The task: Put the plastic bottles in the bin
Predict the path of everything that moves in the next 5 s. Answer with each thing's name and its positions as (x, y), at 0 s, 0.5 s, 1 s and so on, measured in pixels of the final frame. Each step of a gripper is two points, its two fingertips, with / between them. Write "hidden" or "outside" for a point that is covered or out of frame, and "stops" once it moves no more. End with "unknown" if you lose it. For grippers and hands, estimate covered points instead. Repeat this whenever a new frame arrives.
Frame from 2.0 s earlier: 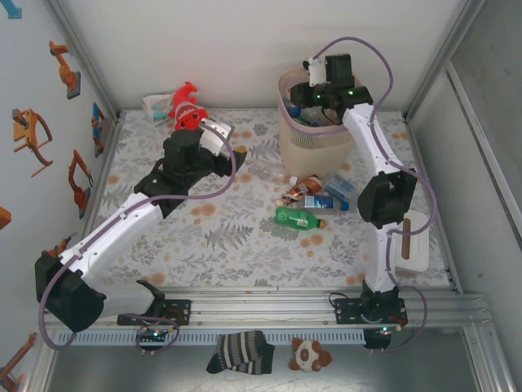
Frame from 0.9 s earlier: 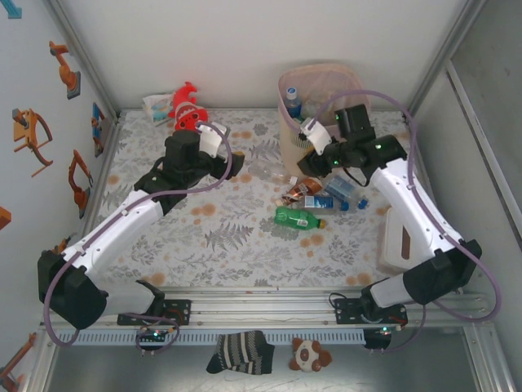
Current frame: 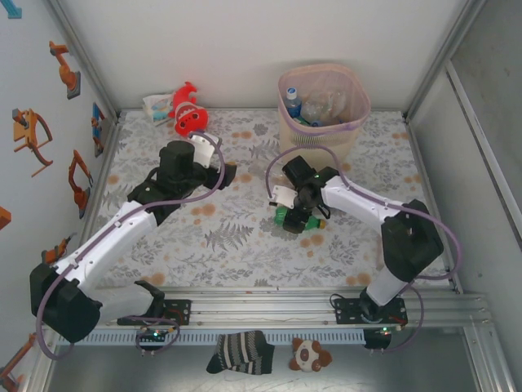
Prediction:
green plastic bottle: (299, 219) (299, 220) (297, 217) (283, 185) (278, 135) (306, 72) (325, 65) (322, 75) (319, 84) (320, 86) (315, 85)
robot's left gripper: (208, 152)/(232, 165) (206, 153)/(230, 165) (203, 153)/(228, 165) (202, 153)/(227, 164) (202, 154)/(227, 165) (201, 154)/(226, 165) (200, 154)/(225, 165) stops
robot's right gripper: (289, 226)/(296, 204) (289, 229)/(294, 211) (288, 225)/(293, 211) (274, 205)/(279, 190) (267, 135)/(277, 126) (299, 62)/(309, 69) (327, 54)/(335, 68) (321, 70)/(327, 85) (323, 67)/(330, 89) (343, 53)/(350, 75) (332, 63)/(336, 72)

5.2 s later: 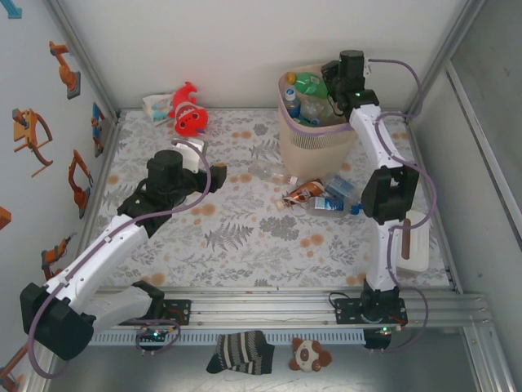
robot's left gripper: (197, 156)/(222, 166) (197, 156)/(222, 166) (198, 156)/(222, 166) (199, 157)/(223, 166) (199, 160)/(223, 169) (202, 160)/(225, 169) (207, 162)/(230, 171) (208, 162)/(230, 171) (208, 162)/(231, 172) (204, 163)/(227, 172) (203, 163)/(227, 172)
robot's right gripper: (328, 68)/(331, 77) (334, 67)/(338, 77) (309, 53)/(312, 62) (306, 61)/(309, 69) (318, 72)/(326, 80) (338, 94)/(352, 99) (352, 137)/(369, 140) (344, 179)/(360, 188) (333, 193)/(343, 211) (323, 194)/(330, 212) (325, 200)/(330, 214)

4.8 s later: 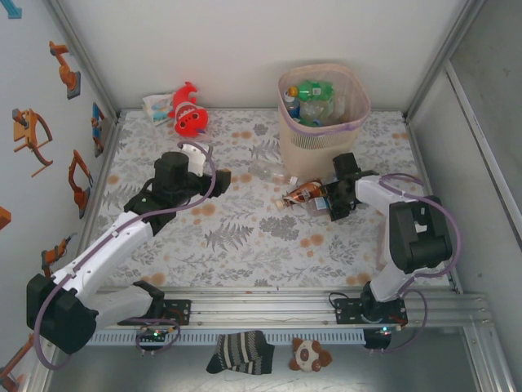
clear bottle with blue and white label: (333, 205) (338, 205) (358, 177) (366, 148) (357, 117) (352, 99) (349, 103) (347, 107) stops
robot's right gripper: (323, 197)/(329, 214) (330, 199)/(335, 213) (352, 177)/(359, 190) (366, 132)/(379, 139) (356, 88)/(372, 88) (342, 92)/(357, 89) (339, 101)/(359, 95) (343, 94)/(366, 87) (350, 91)/(375, 87) (370, 123)/(394, 126) (387, 161)/(397, 178)

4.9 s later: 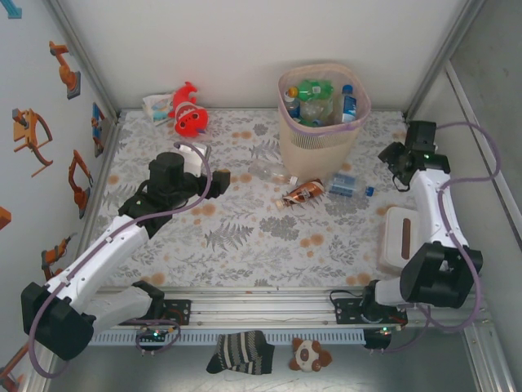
blue-tinted bottle with blue cap: (349, 186) (349, 186) (349, 186) (351, 184) (358, 183) (366, 182) (383, 169) (400, 143) (394, 109) (361, 95) (339, 92)
robot's right gripper: (387, 156)/(401, 170) (373, 171)/(375, 190) (355, 172)/(354, 194) (353, 177)/(351, 194) (356, 175)/(354, 191) (368, 174)/(368, 188) (388, 165)/(393, 178) (404, 132)/(415, 142) (394, 93)/(405, 103) (352, 71)/(365, 77) (331, 87)/(344, 88)

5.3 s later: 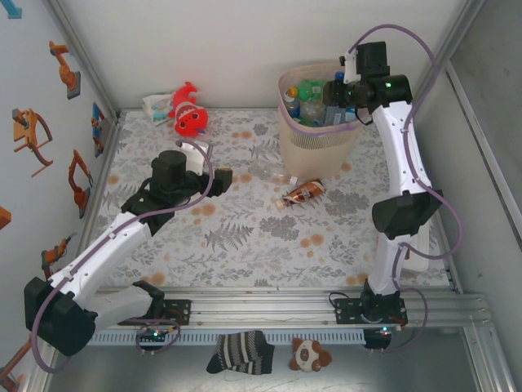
blue-tinted bottle with blue cap: (335, 101) (330, 105) (330, 108) stops
robot's left gripper: (206, 162)/(229, 171) (207, 161)/(230, 171) (206, 161)/(229, 170) (205, 161)/(228, 170) (205, 161)/(228, 170) (208, 161)/(230, 171) (252, 172)/(267, 188) (283, 182)/(292, 200) (298, 179)/(307, 199) (309, 181)/(318, 199) (307, 192)/(316, 207)
robot's right gripper: (327, 96)/(343, 96) (333, 83)/(352, 84) (323, 86)/(330, 87) (325, 90)/(330, 90) (331, 98)/(336, 99) (341, 90)/(347, 91) (348, 114)/(354, 114) (362, 115)/(369, 116) (364, 121)/(372, 121) (365, 124)/(373, 125) (365, 125)/(373, 126)

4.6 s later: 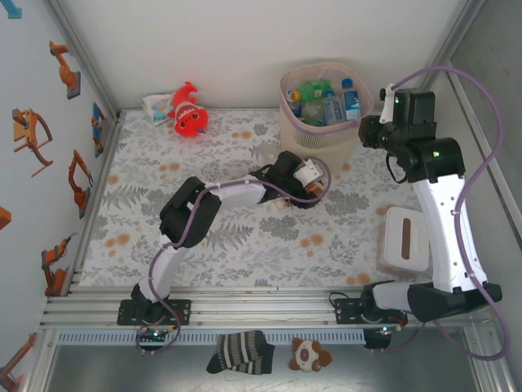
brown-labelled bottle: (302, 194) (304, 198) (297, 200) (303, 173) (308, 153) (310, 145) (314, 132) (321, 106) (323, 105) (323, 110) (319, 117)
robot's left gripper: (309, 182)/(318, 200) (307, 192)/(316, 207) (301, 194)/(308, 206) (304, 159)/(312, 174) (306, 147)/(316, 163) (308, 137)/(318, 154) (307, 130)/(321, 151) (276, 127)/(295, 150) (259, 141)/(279, 162) stops
robot's right gripper: (365, 125)/(373, 126) (365, 125)/(373, 126) (360, 127)/(367, 128) (332, 126)/(348, 130) (314, 129)/(329, 135) (310, 125)/(322, 131) (311, 122)/(321, 127) (324, 86)/(338, 90) (330, 84)/(347, 86) (318, 97)/(334, 98) (305, 117)/(319, 116)

